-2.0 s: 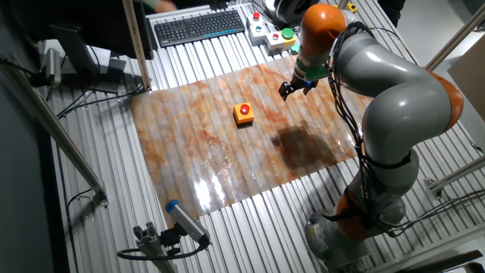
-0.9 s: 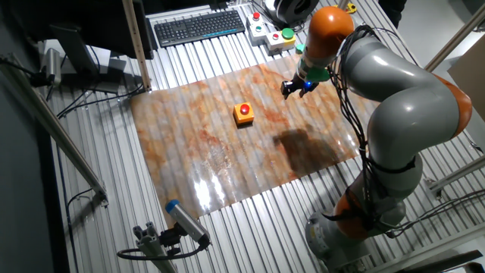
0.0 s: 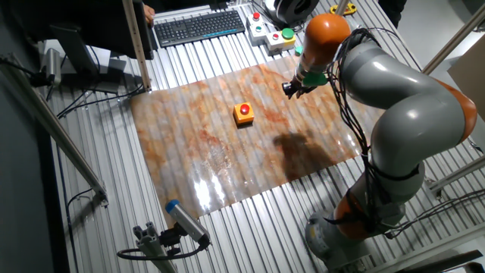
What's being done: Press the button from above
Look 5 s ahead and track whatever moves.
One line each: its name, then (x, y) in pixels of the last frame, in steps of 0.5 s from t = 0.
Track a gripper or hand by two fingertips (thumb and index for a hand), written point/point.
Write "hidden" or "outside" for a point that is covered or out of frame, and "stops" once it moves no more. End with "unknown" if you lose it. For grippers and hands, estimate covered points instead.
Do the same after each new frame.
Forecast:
gripper: (289, 96)/(296, 96) (283, 96)/(294, 95) (284, 96)/(292, 96) (285, 96)/(291, 96) (283, 96)/(293, 95) (284, 96)/(291, 96) (278, 91)/(287, 90) (271, 86)/(281, 86) (271, 86)/(278, 86) (259, 87)/(270, 87) (259, 87)/(270, 87)

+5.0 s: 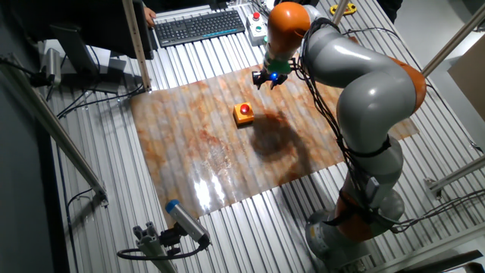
gripper: (259, 87)/(270, 87) (253, 89)/(264, 90) (255, 92)/(261, 92) (253, 92)/(262, 91) (241, 86)/(252, 86) (234, 94)/(246, 94) (235, 100)/(245, 100) (234, 102)/(245, 102) stops

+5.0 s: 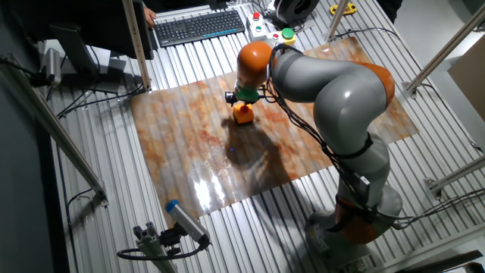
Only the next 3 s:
human hand: (155, 16)/(154, 26) (155, 16)/(154, 26) (155, 16)/(154, 26) (155, 16)/(154, 26) (155, 16)/(154, 26) (186, 13)/(185, 22) (211, 11)/(209, 19)
gripper: (233, 104)/(244, 104) (235, 101)/(246, 102) (244, 95)/(255, 96) (247, 94)/(258, 94) (251, 92)/(262, 91) (264, 92)/(274, 90) (266, 90)/(277, 88)

